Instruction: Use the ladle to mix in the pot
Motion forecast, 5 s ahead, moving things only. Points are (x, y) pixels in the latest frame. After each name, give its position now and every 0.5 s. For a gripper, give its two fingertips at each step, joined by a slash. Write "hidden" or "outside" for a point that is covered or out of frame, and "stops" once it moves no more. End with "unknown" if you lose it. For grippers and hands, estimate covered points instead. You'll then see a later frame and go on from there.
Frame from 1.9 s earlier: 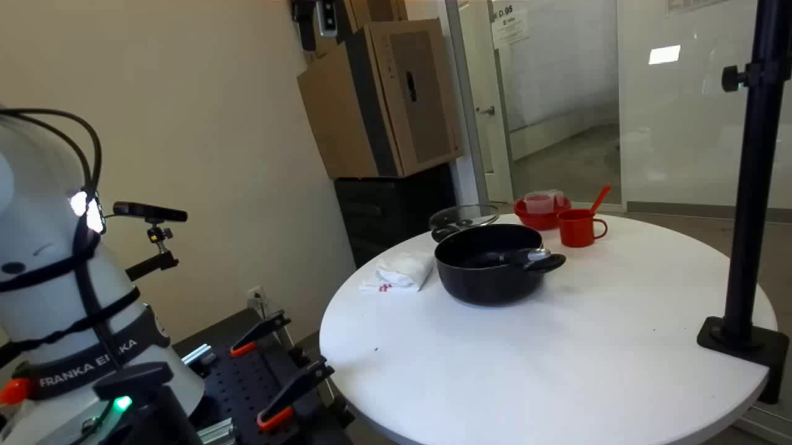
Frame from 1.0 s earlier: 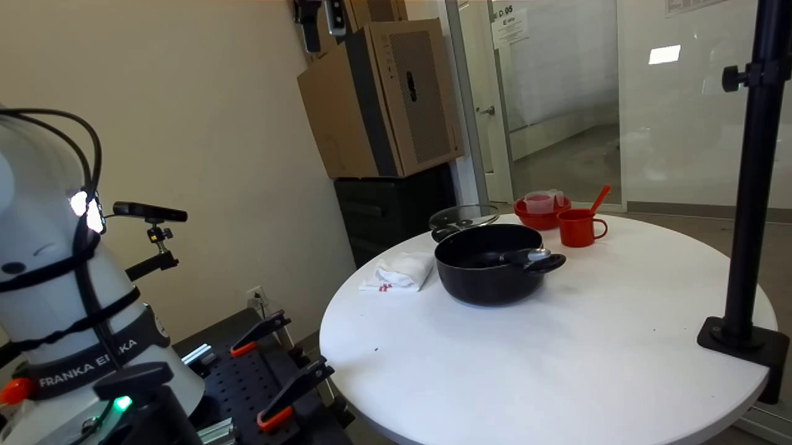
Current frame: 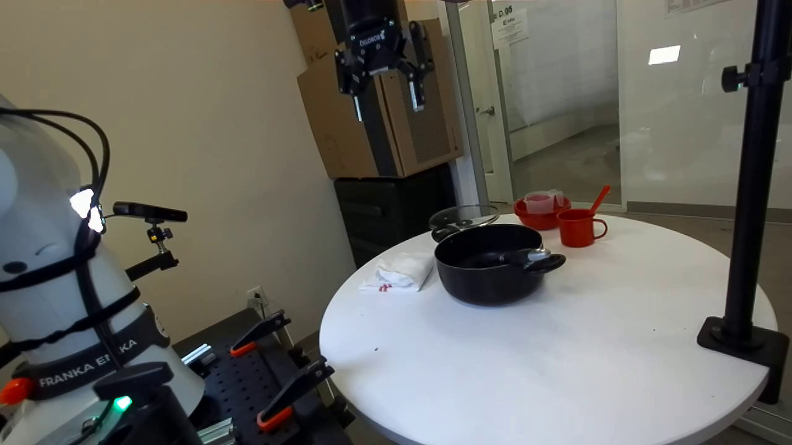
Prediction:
gripper: (421, 111)/(371, 122) (420, 115)/(369, 126) (445, 132)/(388, 146) (483, 158)/(427, 172) (515, 180)/(462, 192) (560, 177)/(510, 194) (569, 191)/(529, 208) (559, 209)/(517, 224) (533, 233)/(495, 244) stops

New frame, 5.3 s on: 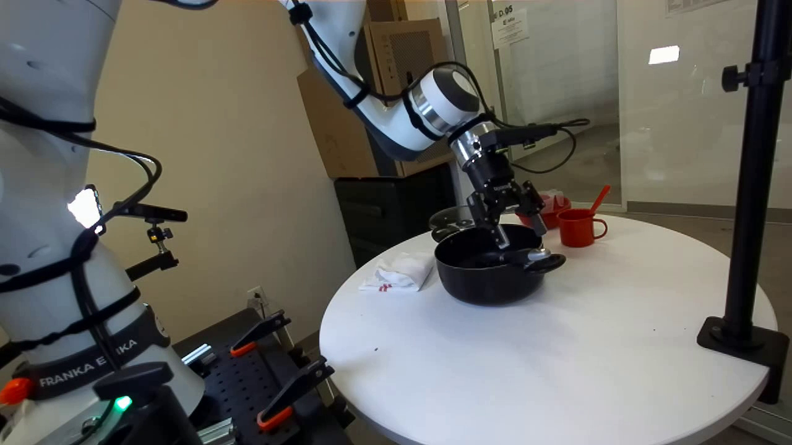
black ladle with grey handle tip: (502, 261) (504, 260) (506, 260) (508, 259) (513, 255) (515, 254) (514, 256) (512, 257) (511, 258) (508, 247) (498, 234)
gripper: (543, 234)/(509, 246) (559, 250)/(530, 263) (558, 255)/(545, 261) (562, 243)/(541, 252) (557, 239)/(550, 242) (555, 238)/(545, 242) (554, 233)/(530, 244) (553, 244)/(532, 252) (549, 252)/(539, 256) (547, 235)/(536, 239) (536, 187)/(526, 191)

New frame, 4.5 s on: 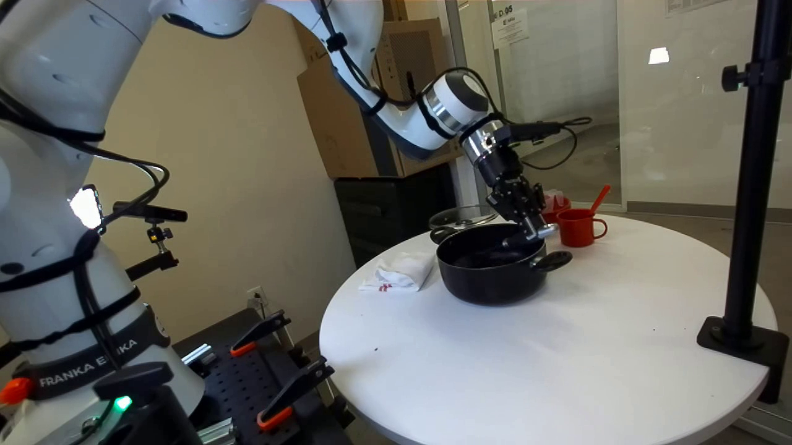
black ladle with grey handle tip: (507, 246) (498, 233) (488, 220) (493, 213) (507, 210) (503, 210) (486, 210) (475, 211) (504, 204) (495, 208) (466, 213)
black pot: (493, 263) (493, 263) (493, 263) (493, 263) (493, 263) (493, 263) (488, 259) (484, 257) (484, 257) (484, 257) (469, 256)
gripper: (547, 233)/(536, 236) (535, 185)/(524, 188) (509, 172)/(501, 175) (510, 180)/(501, 182) (524, 166)/(513, 170) (517, 171)/(508, 177) (498, 173)/(490, 179) (492, 177)/(484, 180) (531, 168)/(520, 171) (528, 166)/(518, 169) (481, 180)/(474, 183)

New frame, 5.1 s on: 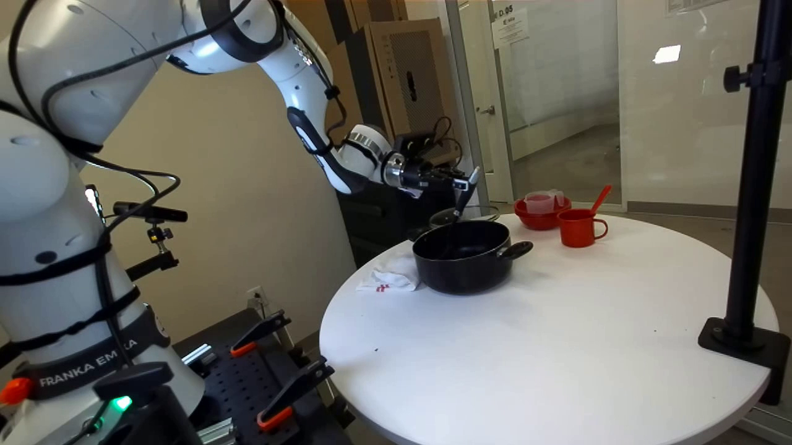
black ladle with grey handle tip: (458, 214) (467, 215) (482, 210) (497, 205) (506, 202) (492, 199) (476, 194) (475, 194) (466, 206) (462, 210) (458, 215)
gripper: (476, 181)/(469, 184) (484, 184)/(477, 187) (523, 177)/(513, 181) (540, 167)/(528, 171) (538, 165)/(527, 170) (511, 160)/(503, 165) (495, 152)/(488, 157) (488, 151)/(482, 155) (478, 171)/(472, 175) (469, 179)/(463, 182) (475, 183)/(469, 188)

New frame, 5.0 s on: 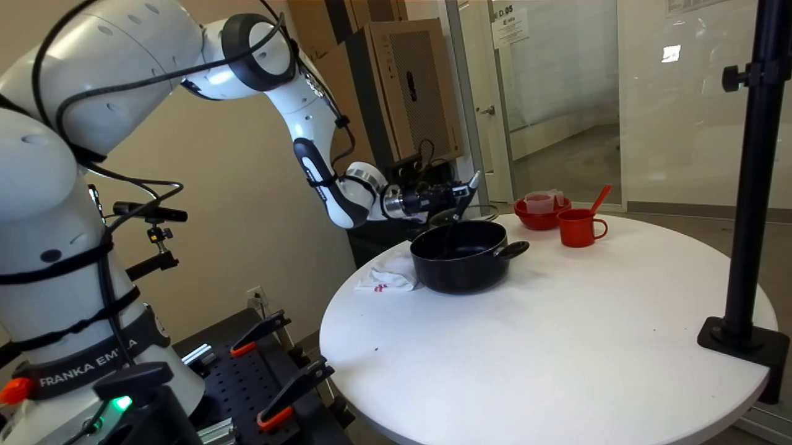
black ladle with grey handle tip: (458, 215) (477, 215) (511, 201) (503, 203) (479, 208) (466, 209) (475, 200) (488, 185) (478, 187) (462, 199) (451, 208)
gripper: (475, 183)/(469, 188) (497, 182)/(492, 188) (541, 160)/(534, 168) (525, 164)/(518, 171) (494, 173)/(489, 180) (476, 178)/(472, 184) (485, 163)/(480, 170) (495, 143)/(491, 150) (482, 143)/(478, 149) (467, 162)/(462, 167) (454, 175)/(449, 179)

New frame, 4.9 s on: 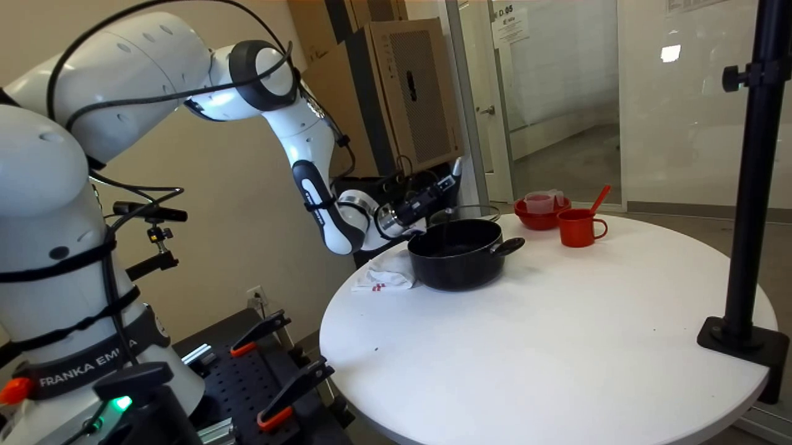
black ladle with grey handle tip: (449, 208) (457, 208) (465, 208) (470, 208) (470, 208) (469, 208) (470, 208) (473, 208) (475, 209) (494, 207) (513, 206)
black pot: (457, 255) (459, 254) (461, 254) (464, 253) (467, 253) (471, 252) (473, 252) (473, 252) (473, 252) (488, 253) (503, 253)
gripper: (458, 172)/(454, 177) (449, 173)/(445, 177) (467, 173)/(463, 178) (485, 166)/(481, 172) (497, 155)/(493, 162) (495, 163)/(489, 168) (471, 172)/(464, 177) (463, 170)/(458, 174) (486, 172)/(482, 178) (530, 154)/(525, 163) (547, 146)/(541, 155)

